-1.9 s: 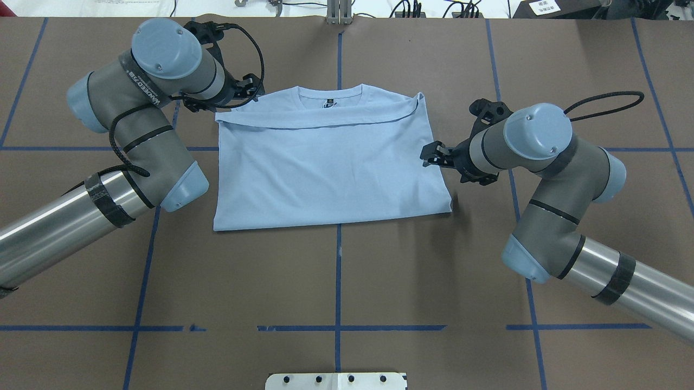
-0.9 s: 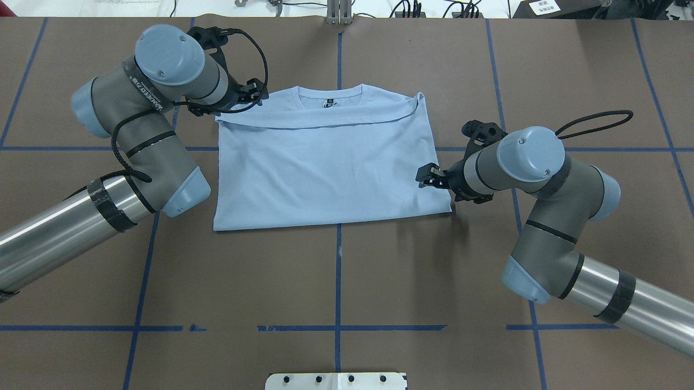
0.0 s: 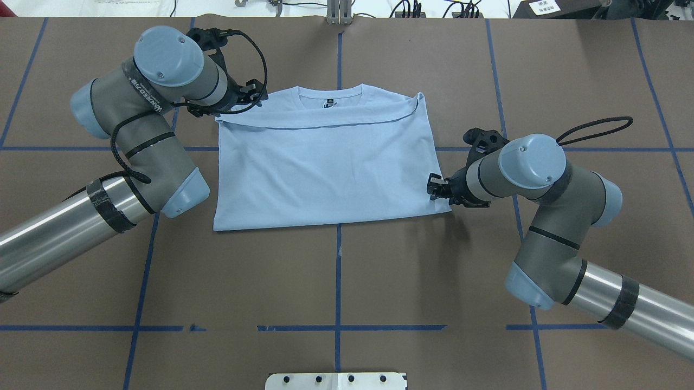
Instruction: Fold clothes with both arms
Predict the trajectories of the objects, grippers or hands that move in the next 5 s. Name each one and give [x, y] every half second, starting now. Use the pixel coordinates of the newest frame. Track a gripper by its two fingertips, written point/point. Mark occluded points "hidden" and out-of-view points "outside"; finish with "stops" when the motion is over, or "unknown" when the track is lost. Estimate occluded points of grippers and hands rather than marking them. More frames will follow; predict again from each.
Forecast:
light blue T-shirt: [331, 160] [339, 167] [382, 196] [418, 259] [433, 286] stops
robot's left gripper: [221, 112]/[259, 103] [223, 112]/[260, 103] [223, 113]/[261, 104] [226, 114]/[264, 105] [232, 118]/[270, 109] [250, 146]/[289, 138] [271, 226]/[311, 210] [276, 263]/[313, 241] [276, 276]/[312, 255] [280, 285]/[312, 266] [282, 274]/[306, 260]
robot's right gripper: [431, 195]/[449, 202] [452, 204]/[453, 204] [491, 259]/[492, 259] [506, 381]/[507, 381] outside [478, 345]/[522, 351] [474, 248]/[514, 262] [463, 208]/[502, 225] stops

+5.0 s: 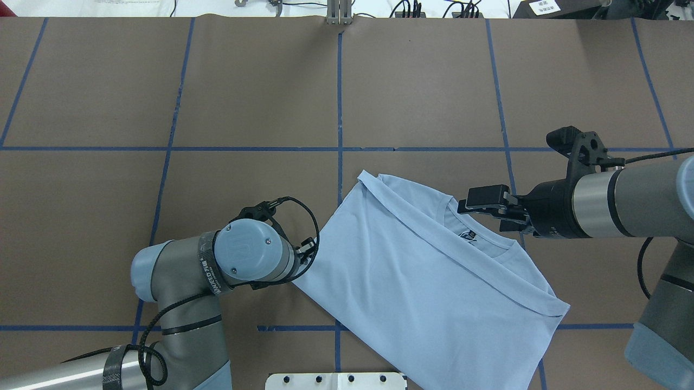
light blue T-shirt: [433, 286] [432, 287] [426, 284] [408, 269] [379, 243] [360, 219] [350, 198] [348, 194] stops
robot's left gripper: [282, 274]/[306, 260] [294, 267]/[295, 266] [292, 261]/[294, 260] [281, 220]/[282, 219] [268, 163]/[269, 162] [276, 119]/[277, 119] [288, 88]/[289, 88] [294, 80]/[295, 80] [291, 77]/[303, 74] [270, 70]/[305, 64] [240, 87]/[278, 82]
robot's right gripper: [460, 208]/[498, 225] [460, 208]/[498, 225] [459, 207]/[497, 224] [454, 205]/[492, 222] [446, 201]/[484, 218] [443, 201]/[482, 218] [442, 203]/[480, 219] [441, 203]/[479, 220] [438, 204]/[476, 219] [414, 212]/[456, 220] [376, 232]/[420, 226]

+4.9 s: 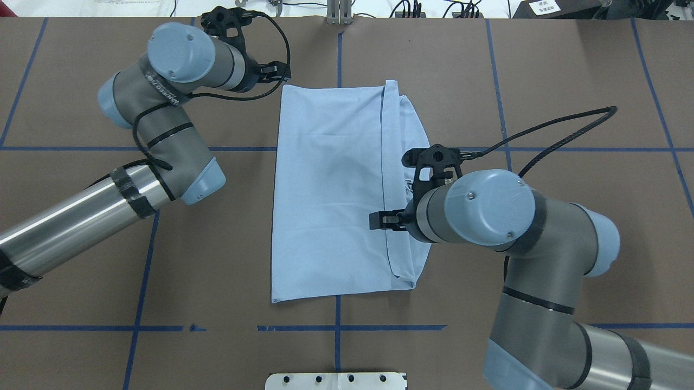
robot's left gripper: [247, 82]/[284, 78] [236, 94]/[274, 89] [239, 100]/[277, 95] [242, 103]/[280, 99] [242, 104]/[280, 99] [242, 104]/[280, 100] [244, 107]/[282, 102] [247, 111]/[284, 107] [247, 113]/[284, 109] [248, 113]/[285, 109] [255, 125]/[293, 120]
robot's right gripper: [383, 224]/[427, 222] [368, 252]/[409, 237] [370, 264]/[403, 244] [378, 266]/[401, 249] [382, 268]/[396, 257] [389, 267]/[398, 260] [397, 262]/[397, 262] [413, 252]/[413, 252] [439, 262]/[439, 262] [444, 259]/[445, 259] [424, 233]/[454, 221]

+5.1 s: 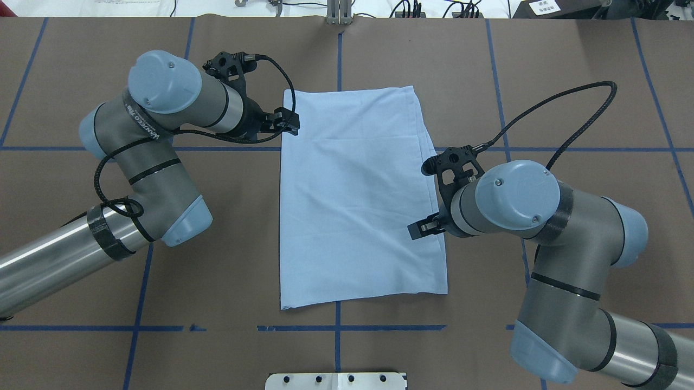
robot's left gripper: [260, 140]/[297, 134] [262, 217]/[301, 205] [258, 274]/[298, 257] [261, 303]/[301, 284] [266, 306]/[305, 288] [273, 306]/[307, 291] [278, 306]/[306, 294] [292, 302]/[300, 298] [298, 301]/[299, 300] stops
robot's right gripper: [422, 229]/[459, 216] [418, 226]/[462, 218] [417, 231]/[461, 227] [417, 231]/[461, 229] [417, 231]/[462, 229] [417, 231]/[462, 229] [418, 231]/[462, 229] [418, 231]/[463, 229] [407, 246]/[451, 254] [397, 274]/[437, 294] [400, 280]/[439, 301]

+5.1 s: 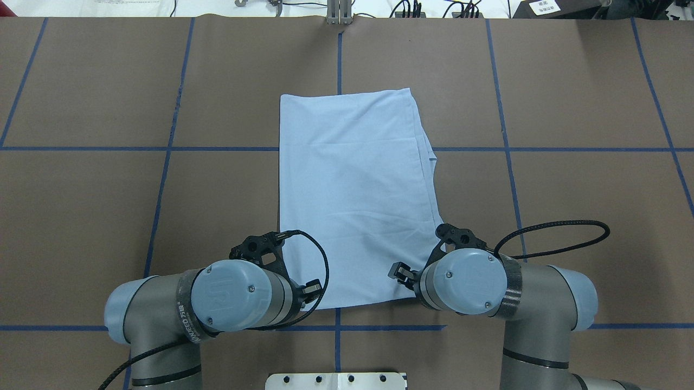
light blue T-shirt: [359, 202] [359, 202] [359, 202] [359, 202] [361, 204] [360, 205] [355, 212] [347, 224] [339, 235] [338, 228] [339, 212]
robot's left gripper: [301, 302]/[302, 301] [301, 302]/[303, 301] [301, 302]/[303, 301] [301, 301]/[303, 301] [302, 301]/[304, 300] [303, 301]/[305, 300] [299, 305]/[300, 304] [287, 340]/[289, 340] [271, 336]/[273, 335] [267, 278]/[269, 278] [277, 221]/[279, 220]
robot's right gripper: [402, 280]/[441, 301] [405, 281]/[444, 302] [405, 282]/[444, 302] [406, 283]/[443, 302] [418, 292]/[425, 296] [410, 289]/[412, 290] [404, 288]/[406, 289] [402, 316]/[404, 318] [391, 322]/[393, 323] [395, 253]/[397, 254] [399, 195]/[401, 196]

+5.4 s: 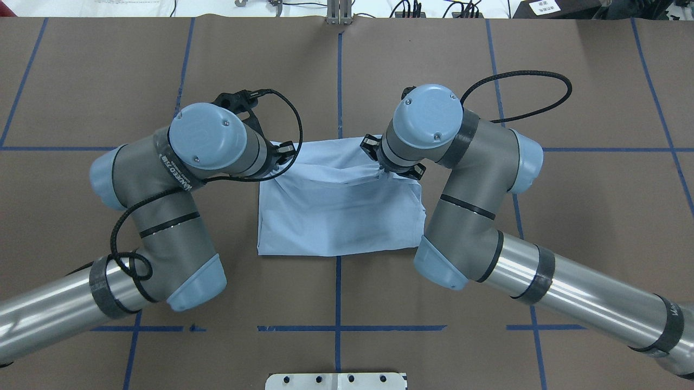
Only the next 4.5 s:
light blue T-shirt: [339, 199] [333, 185] stops
robot's left gripper: [274, 165]/[276, 164] [265, 125]/[277, 121] [248, 118]/[284, 109] [219, 106]/[258, 100] [216, 106]/[254, 101] [217, 107]/[255, 102] [217, 109]/[256, 103] [124, 79]/[164, 81] outside outside
robot's right gripper: [384, 166]/[386, 168] [376, 135]/[390, 143] [377, 97]/[411, 117] [372, 133]/[409, 145] [375, 160]/[413, 167] [394, 145]/[432, 150] [417, 121]/[455, 125] [483, 85]/[525, 87] [639, 77]/[681, 72] outside

